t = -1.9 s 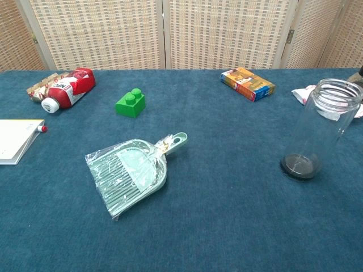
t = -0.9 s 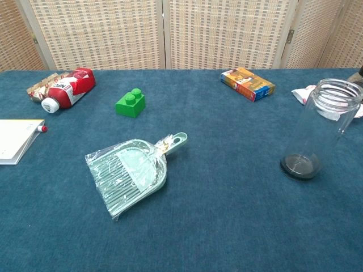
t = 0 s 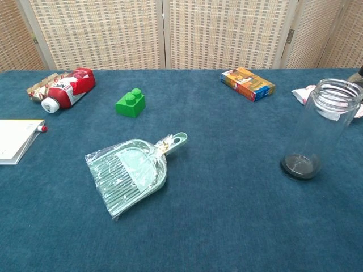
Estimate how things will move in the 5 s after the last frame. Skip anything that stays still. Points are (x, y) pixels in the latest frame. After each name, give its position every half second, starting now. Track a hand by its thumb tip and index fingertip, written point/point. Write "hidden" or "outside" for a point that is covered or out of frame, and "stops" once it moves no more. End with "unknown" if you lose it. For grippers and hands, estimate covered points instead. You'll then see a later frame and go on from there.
round metal tea strainer: hidden hidden hidden (356, 66) (344, 74) (344, 81) (343, 84) (337, 95) stops
right hand: outside outside outside (362, 55)/(362, 52) (351, 62)/(347, 60) (351, 69)/(347, 68) (349, 73)/(344, 70) (357, 69)/(326, 57) outside outside outside

